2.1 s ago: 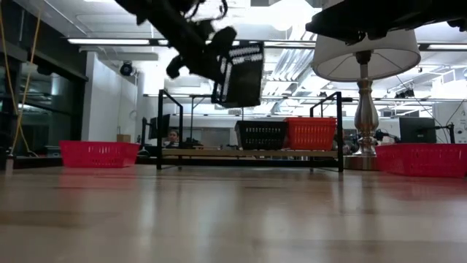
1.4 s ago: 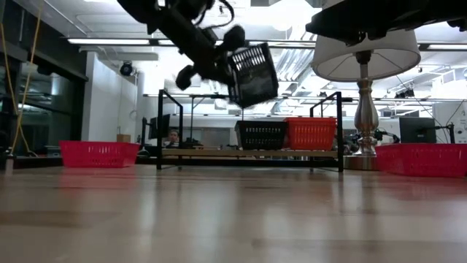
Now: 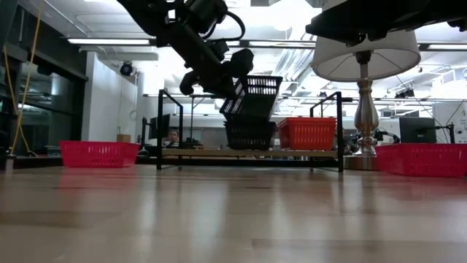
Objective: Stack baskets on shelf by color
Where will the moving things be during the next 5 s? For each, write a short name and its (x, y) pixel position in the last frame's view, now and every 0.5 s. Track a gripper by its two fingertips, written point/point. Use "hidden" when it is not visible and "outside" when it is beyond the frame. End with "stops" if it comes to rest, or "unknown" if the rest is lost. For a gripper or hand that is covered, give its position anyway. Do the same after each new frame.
black plastic basket: (252, 99) (257, 98) (255, 106) (252, 114) (250, 123) (250, 127) (249, 132) (253, 132) (262, 132) stops
black plastic basket: (250, 135) (250, 135) (249, 135) (248, 135) (247, 135) (248, 135) (248, 135) (252, 135) (261, 135) stops
robot's left gripper: (235, 97)/(236, 97) (239, 95)/(241, 95) (235, 96)/(244, 93) (235, 89)/(237, 88) (239, 98)/(239, 98) (239, 110)/(239, 110) (222, 120)/(222, 120) (227, 128)/(227, 128) (238, 131)/(238, 131) (232, 98)/(232, 98) (210, 27)/(210, 27)

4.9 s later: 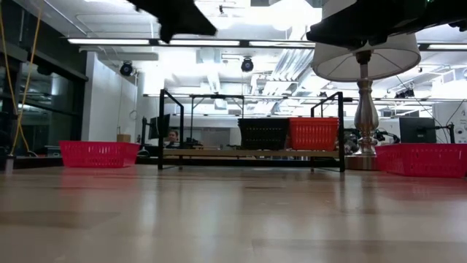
pink plastic basket: (425, 159) (425, 159) (425, 159) (425, 159) (425, 159) (423, 159) (423, 146) (423, 129) (351, 128) (279, 126) (207, 124)
robot's left gripper: (217, 34)/(217, 34) (174, 12)/(174, 12) outside outside outside outside outside outside outside stops
robot's right gripper: (310, 31)/(306, 36) (310, 31)/(307, 37) (305, 5)/(300, 16) (419, 126)/(421, 119) (427, 153)/(428, 145) (420, 153)/(421, 145) (440, 167)/(439, 161) (442, 115)/(442, 115) (208, 94)/(208, 94) (199, 104)/(199, 104) (205, 122)/(205, 122)

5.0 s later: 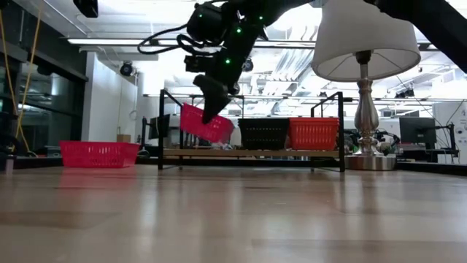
pink plastic basket: (207, 124) (207, 129) (205, 135) stops
pink plastic basket: (99, 154) (99, 154) (99, 154) (99, 154) (99, 154) (99, 154) (99, 154) (99, 154) (98, 153) (95, 147) (82, 95)
robot's left gripper: outside outside outside outside outside (152, 27)/(152, 27) (115, 107)/(117, 108) (98, 140)/(95, 148) (99, 143)/(96, 151) (91, 156)/(91, 156) (77, 98)/(77, 98)
robot's right gripper: (205, 122)/(205, 122) (205, 126)/(205, 126) (208, 123)/(211, 119) (246, 83)/(245, 83) (310, 87)/(308, 87) (322, 48)/(319, 54) stops

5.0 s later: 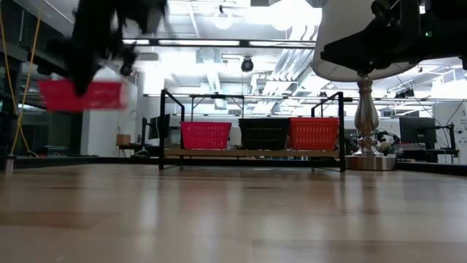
pink plastic basket: (82, 95) (170, 69) (207, 70) (211, 87) (215, 104) (213, 108) (212, 128) (212, 133) stops
robot's left gripper: (77, 98)/(77, 98) (149, 52)/(149, 52) (186, 85)/(186, 85) (201, 97)/(201, 97) (193, 100)/(193, 100) (193, 106)/(192, 106) (197, 107)/(189, 108) (204, 85)/(194, 92) (247, 23)/(243, 13) (202, 13)/(196, 4) outside

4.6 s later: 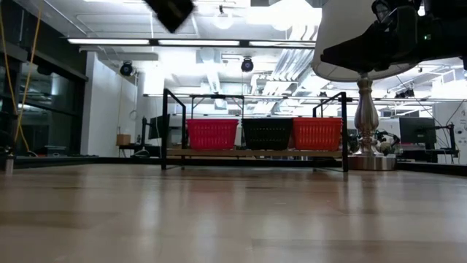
pink plastic basket: hidden hidden hidden hidden hidden hidden hidden (219, 30) (217, 73) (223, 82) (217, 92)
robot's left gripper: outside outside outside outside outside outside outside (213, 28)/(213, 28) (201, 78)/(201, 78) (205, 85)/(205, 85) (197, 95)/(197, 95)

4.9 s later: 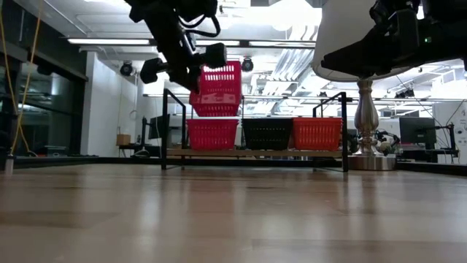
pink plastic basket: (217, 89) (216, 102) (215, 115) (215, 118) (215, 119) (215, 119) (214, 130) stops
robot's left gripper: (197, 92)/(197, 92) (198, 104)/(198, 104) (199, 103)/(203, 103) (201, 100)/(213, 98) (197, 91)/(208, 90) (204, 99)/(204, 99) (204, 89)/(204, 89) outside outside (121, 35)/(121, 35) (125, 63)/(125, 63)
robot's right gripper: (322, 59)/(320, 64) (322, 59)/(320, 64) (322, 59)/(320, 63) (322, 59)/(320, 63) (322, 59)/(320, 64) (322, 60)/(320, 64) (322, 60)/(320, 64) (322, 60)/(320, 64) (323, 62)/(320, 66) (323, 61)/(321, 67) (338, 59)/(337, 60)

